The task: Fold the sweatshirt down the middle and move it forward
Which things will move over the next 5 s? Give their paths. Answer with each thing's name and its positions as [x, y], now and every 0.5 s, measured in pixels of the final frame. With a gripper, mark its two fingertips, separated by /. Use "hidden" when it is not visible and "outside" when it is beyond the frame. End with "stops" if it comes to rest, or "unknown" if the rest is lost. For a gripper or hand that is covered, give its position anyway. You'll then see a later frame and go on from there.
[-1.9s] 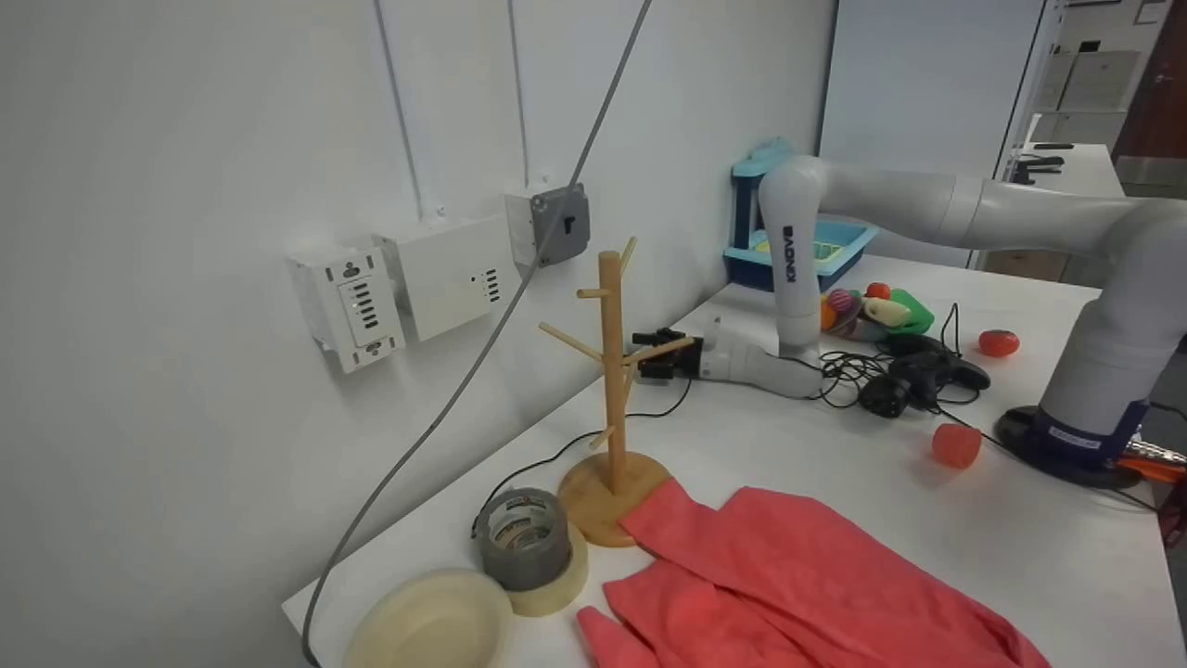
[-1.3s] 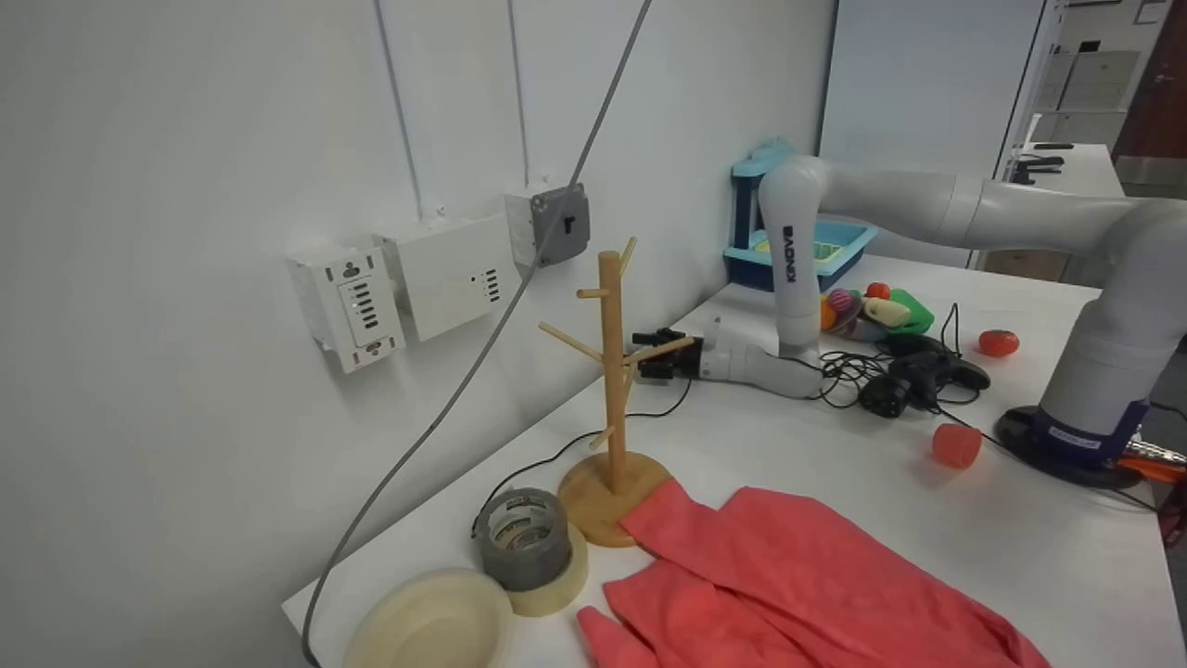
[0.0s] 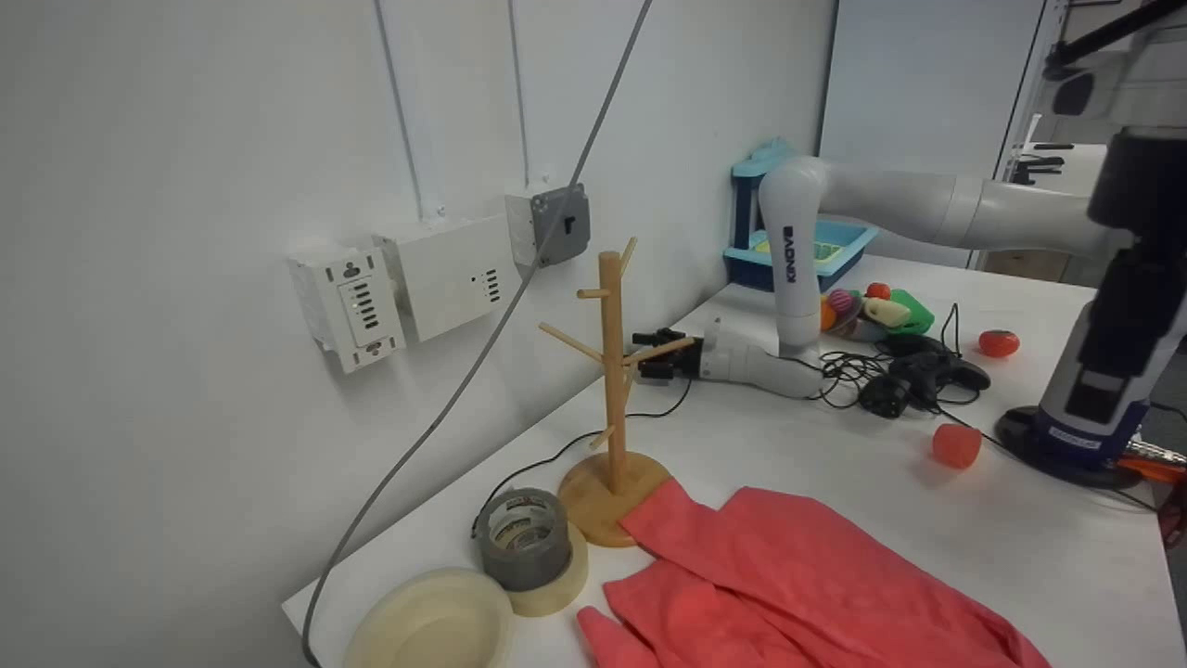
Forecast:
gripper: [1110, 365]/[1087, 413] [977, 374]/[944, 419] [980, 376]/[950, 424] [955, 396]/[931, 444] [884, 402]/[861, 448] [880, 406]/[856, 452] [867, 455]/[850, 505] [822, 449]/[809, 496] [798, 463]/[785, 509] [789, 486]/[777, 520] [782, 499]/[776, 515]

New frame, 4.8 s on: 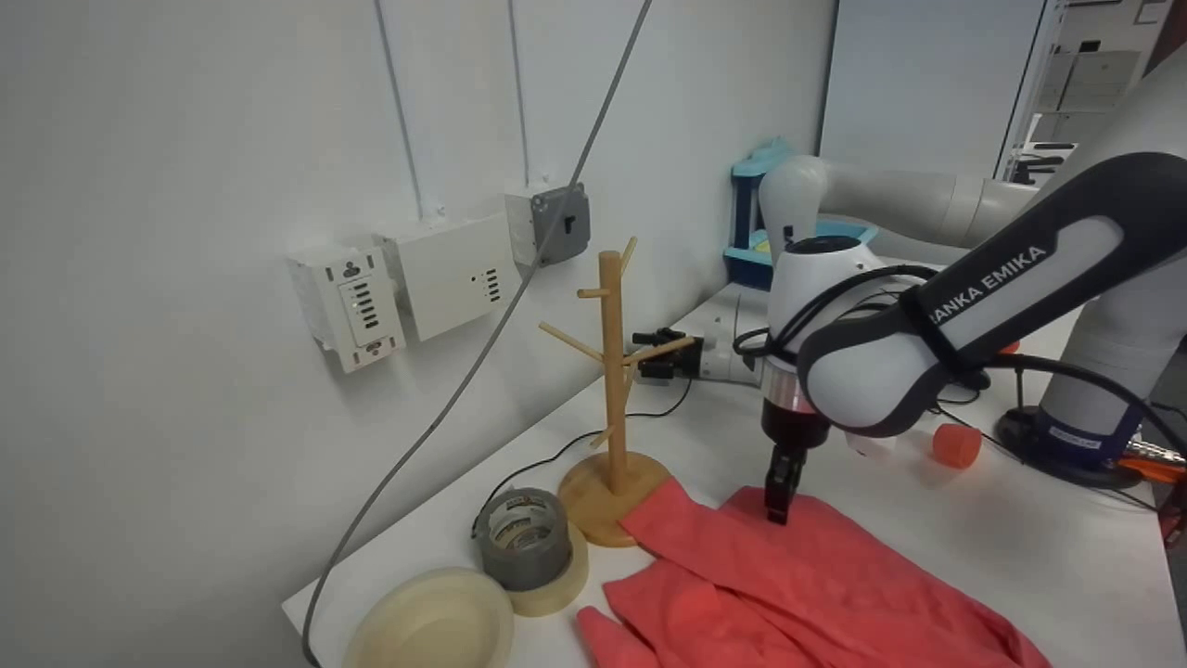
red sweatshirt: [788, 597] [791, 588] [801, 574] [811, 566] [814, 572] [832, 586] [868, 601] [883, 610] stops
gripper: [786, 495]/[777, 520] [776, 499]/[775, 503] [767, 447]/[765, 450] [761, 424]/[760, 427] [804, 448]/[805, 453] [883, 516]/[884, 522] [1008, 571]/[1012, 578] [1096, 614]/[1112, 638] [1026, 536]/[1065, 597] [865, 471]/[880, 530] [842, 479]/[852, 538]

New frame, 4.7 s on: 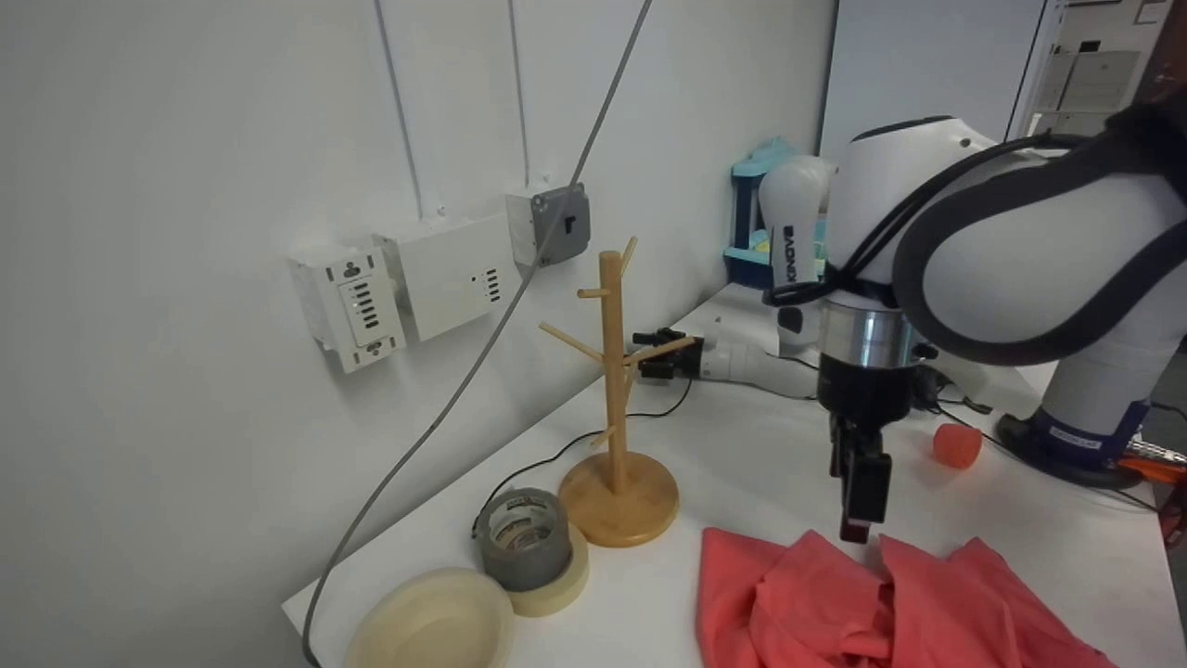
red sweatshirt: [881, 610] [881, 610] [881, 610] [881, 610] [881, 610] [881, 610] [880, 608] [891, 610] [906, 615] [928, 620] [947, 626]
gripper: [842, 478]/[852, 537] [842, 482]/[852, 541] [805, 513]/[822, 575] [757, 513]/[776, 572] [725, 509]/[737, 561] [707, 516]/[714, 554] [703, 525]/[704, 532] [709, 532]/[710, 535] [769, 571]/[771, 575] [880, 646]/[883, 651] outside

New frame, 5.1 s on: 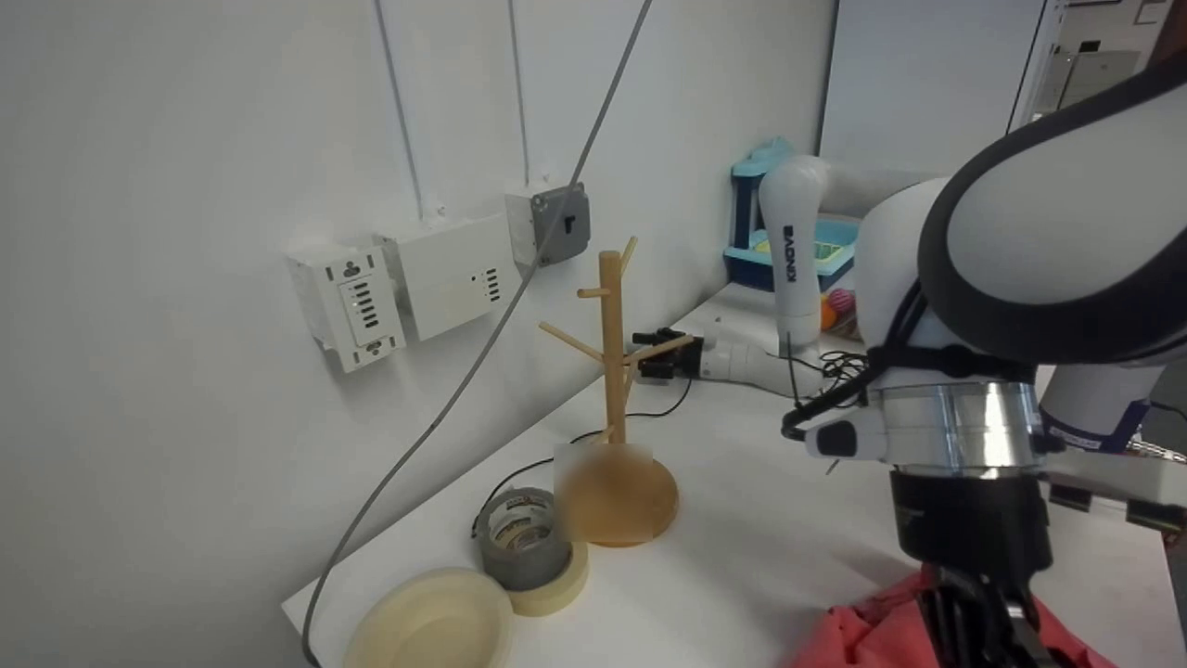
red sweatshirt: [951, 627] [968, 624] [972, 622] [967, 622] [962, 622] [958, 624] [957, 625] [958, 625] [970, 620] stops
gripper: outside outside outside outside outside [959, 576]/[983, 646] [950, 581]/[970, 651] [965, 631]/[975, 663] outside outside outside

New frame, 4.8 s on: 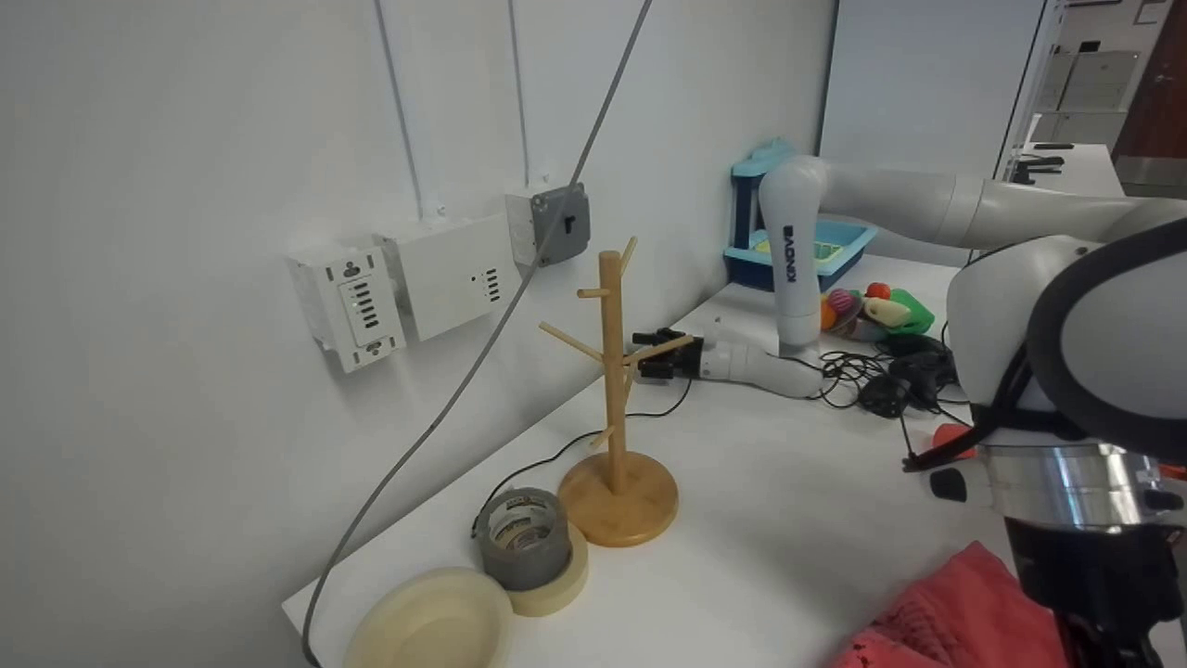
red sweatshirt: [976, 622] [972, 622] [970, 623] [965, 628] [964, 629] [947, 618] [893, 594] [852, 579] stops
gripper: outside [1017, 636]/outside [1000, 650]/outside [960, 666]/outside outside [929, 640]/outside [837, 555]/[829, 619] [779, 508]/[768, 566] [791, 536]/[773, 591] [801, 508]/[786, 568] [861, 534]/[874, 615]

